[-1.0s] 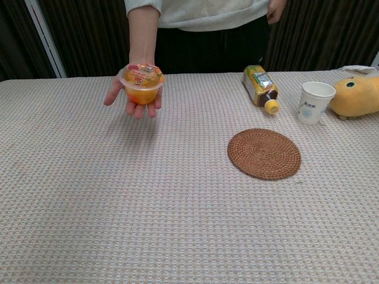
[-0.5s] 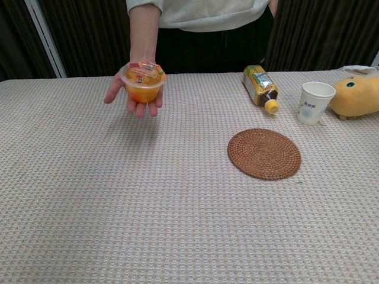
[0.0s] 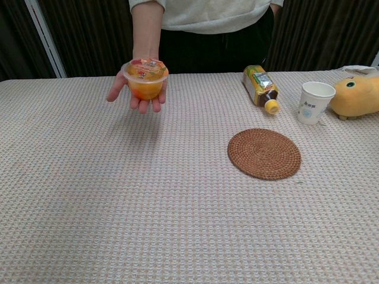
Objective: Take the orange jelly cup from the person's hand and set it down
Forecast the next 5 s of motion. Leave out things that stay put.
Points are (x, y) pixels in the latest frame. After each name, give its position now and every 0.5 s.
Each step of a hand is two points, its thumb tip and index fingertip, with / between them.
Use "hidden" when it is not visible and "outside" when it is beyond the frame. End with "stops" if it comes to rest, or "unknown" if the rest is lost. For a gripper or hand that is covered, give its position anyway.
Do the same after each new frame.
orange jelly cup: (145, 79) (141, 73) (140, 72) (137, 72) (134, 72) (135, 70) (140, 71) (143, 53) (85, 71) (75, 111) (75, 135)
five-fingered robot hand: outside outside outside (76, 76)/(95, 26) (136, 73)/(154, 24) (146, 89)/(159, 54) (158, 83)/(163, 56) (163, 66)/(169, 39) (107, 85)/(114, 52) (93, 125)/(99, 105) (90, 150)/(97, 133)
human hand on the left: (110, 99)/(134, 108) (105, 93)/(128, 101) (104, 93)/(127, 101) (104, 95)/(123, 99) (102, 96)/(122, 101) (99, 94)/(123, 100) (107, 96)/(133, 104) (108, 96)/(135, 104) (107, 95)/(133, 107) stops

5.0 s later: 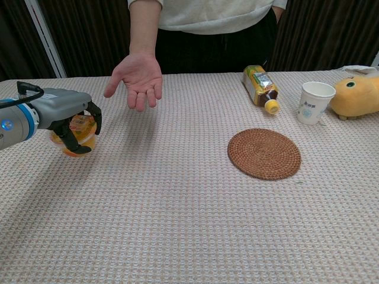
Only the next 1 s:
orange jelly cup: (75, 135) (95, 140) (94, 140)
five-fingered robot hand: (90, 150)/(97, 133) (79, 162)/(103, 117) (27, 132)/(56, 59)

